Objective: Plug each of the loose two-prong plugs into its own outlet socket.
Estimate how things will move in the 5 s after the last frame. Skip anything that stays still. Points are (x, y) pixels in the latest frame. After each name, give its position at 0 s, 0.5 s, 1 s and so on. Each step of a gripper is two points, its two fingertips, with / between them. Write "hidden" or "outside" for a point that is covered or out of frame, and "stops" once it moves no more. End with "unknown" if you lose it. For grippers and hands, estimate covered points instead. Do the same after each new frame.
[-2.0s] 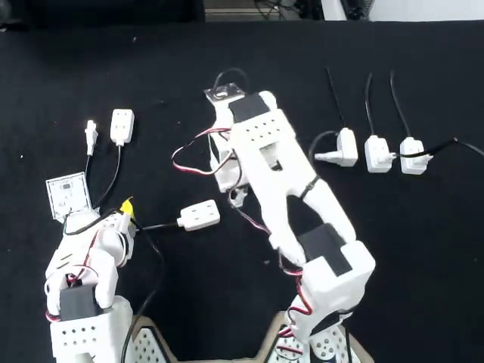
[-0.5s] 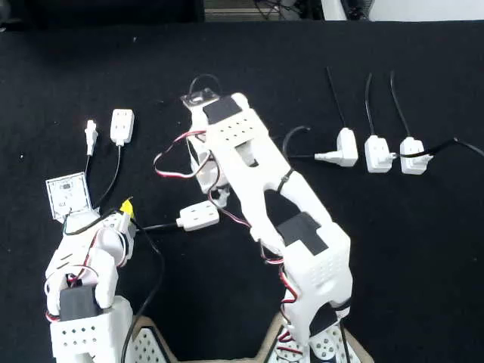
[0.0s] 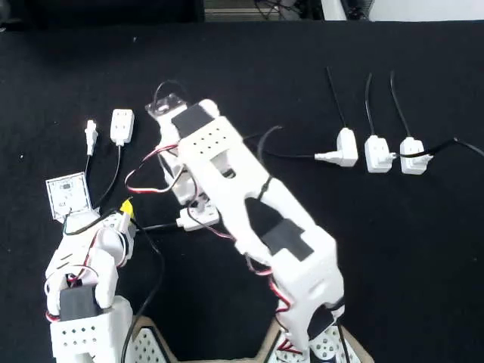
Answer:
white outlet socket with black cord: (198, 216) (198, 216) (199, 216) (199, 216) (198, 217) (194, 219) (191, 221) (192, 221) (190, 221) (188, 222) hidden
white two-prong plug with black cord: (201, 203) (203, 206) (216, 199) (218, 200) (219, 202) (211, 206) (205, 210) (204, 211) (199, 213) (193, 215) hidden
left gripper: (127, 203)/(132, 200) (127, 203)/(132, 200) (127, 203)/(132, 200) (127, 203)/(132, 200) (127, 203)/(132, 200) (126, 203)/(131, 200) (125, 202)/(130, 200) (119, 202)/(125, 199) (91, 202)/(97, 199) (65, 203)/(71, 200) (66, 202)/(72, 199)
right gripper: (197, 205)/(206, 200) (198, 206)/(208, 201) (211, 200)/(221, 195) (213, 201)/(223, 196) (213, 203)/(223, 198) (206, 207)/(216, 202) (200, 210)/(209, 205) (199, 211)/(209, 206) (192, 216)/(203, 208) (185, 224)/(196, 214) (213, 209)/(223, 201)

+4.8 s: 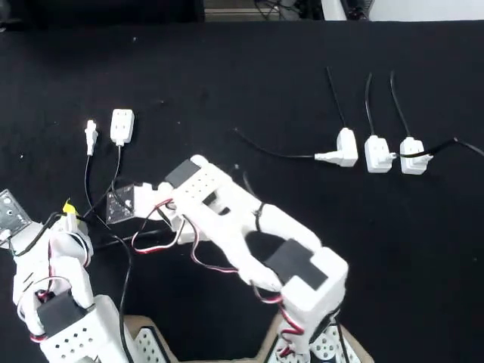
left gripper: (64, 203)/(70, 200) (69, 201)/(75, 198) (71, 200)/(77, 197) (71, 200)/(77, 197) (71, 200)/(77, 197) (71, 200)/(77, 197) (71, 200)/(77, 197) (71, 200)/(77, 197) (79, 199)/(85, 196) (83, 196)/(90, 194) (80, 193)/(88, 191)
right gripper: (185, 231)/(194, 221) (255, 176)/(266, 170) (304, 143)/(315, 140) (317, 143)/(329, 142) (317, 140)/(334, 139) (305, 117)/(329, 116) (285, 120)/(310, 117) (237, 170)/(256, 163) (212, 202)/(223, 195) (207, 208)/(216, 203) (201, 213)/(209, 207)

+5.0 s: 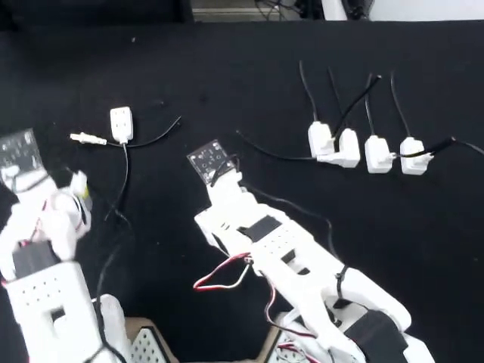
white outlet socket with black cord: (122, 124) (122, 124) (122, 124) (122, 124) (122, 125) (112, 117) (96, 129) hidden (110, 243) stops
left gripper: (80, 195)/(88, 194) (84, 158)/(93, 157) (97, 143)/(113, 141) (111, 129)/(133, 126) (113, 129)/(132, 127) (104, 120)/(122, 118) (89, 137)/(106, 142) (91, 212)/(106, 222) (97, 234)/(112, 245) (77, 196)/(95, 195) (78, 163)/(99, 155)

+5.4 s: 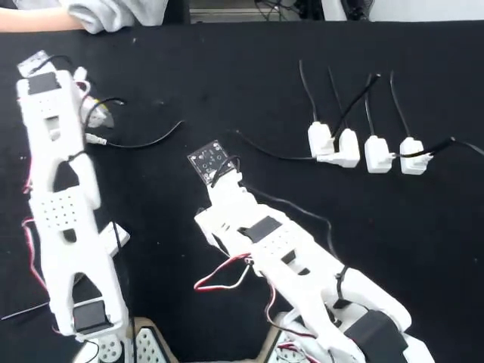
white two-prong plug with black cord: (88, 138) (85, 141) (81, 147) (83, 147) (89, 147) (115, 156) (156, 172) (179, 190) (189, 190) stops
left gripper: (86, 136)/(110, 125) (78, 142)/(98, 121) (70, 147)/(86, 132) (75, 149)/(90, 142) (83, 147)/(95, 143) (110, 155)/(122, 155) (152, 171)/(164, 173) (151, 193)/(169, 197) (106, 210)/(138, 212) (93, 240)/(113, 254) (97, 232)/(112, 249)
right gripper: (200, 210)/(209, 206) (200, 210)/(209, 206) (200, 210)/(209, 206) (200, 210)/(209, 206) (200, 210)/(209, 206) (219, 197)/(228, 195) (251, 175)/(259, 177) (252, 174)/(260, 176) (250, 177)/(258, 179) (243, 180)/(252, 181) (243, 180)/(252, 181)

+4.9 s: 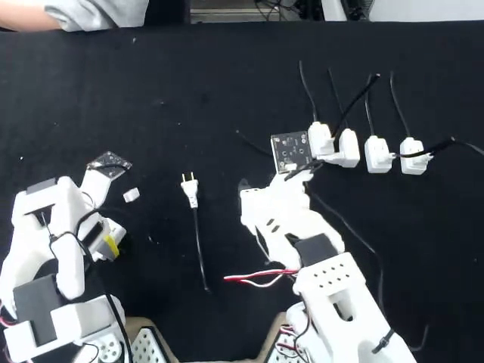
white outlet socket with black cord: (107, 239) (119, 208) (128, 200) (136, 192) (141, 188) stops
white two-prong plug with black cord: (191, 191) (191, 191) (191, 191) (191, 191) (191, 191) (191, 191) (191, 191) (193, 194) (178, 203) (172, 207) (172, 207)
left gripper: (96, 237)/(113, 255) (102, 214)/(111, 228) (108, 203)/(116, 215) (114, 192)/(122, 202) (119, 186)/(127, 191) (112, 196)/(121, 187) (101, 197)/(110, 189) stops
right gripper: (243, 180)/(252, 181) (243, 180)/(252, 181) (243, 180)/(252, 181) (243, 180)/(252, 181) (243, 180)/(252, 181) (210, 188)/(222, 186) (177, 206)/(194, 196) (191, 202)/(206, 193) (196, 209)/(210, 199) stops

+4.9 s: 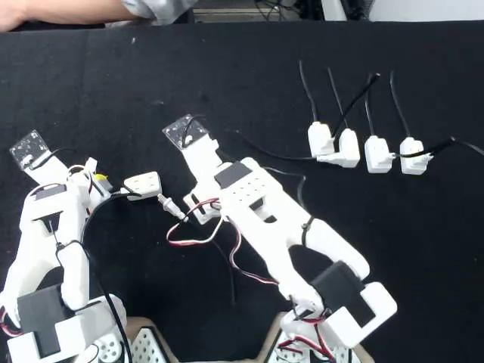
white two-prong plug with black cord: (172, 207) (172, 207) (172, 207) (172, 207) (172, 207) (172, 207) hidden hidden (228, 205) (226, 196) (221, 190)
left gripper: (104, 197)/(112, 188) (110, 197)/(118, 190) (110, 197)/(119, 190) (98, 198)/(107, 190) outside (60, 205)/(67, 197) (84, 203)/(91, 196) (98, 202)/(106, 195) stops
right gripper: (194, 212)/(208, 202) (192, 209)/(206, 200) (192, 209)/(206, 200) (185, 211)/(200, 200) (170, 225)/(186, 210) (166, 218)/(180, 208) (204, 199)/(214, 190) (226, 198)/(234, 191) (225, 211)/(234, 204) (223, 202)/(232, 194) (216, 195)/(225, 188)

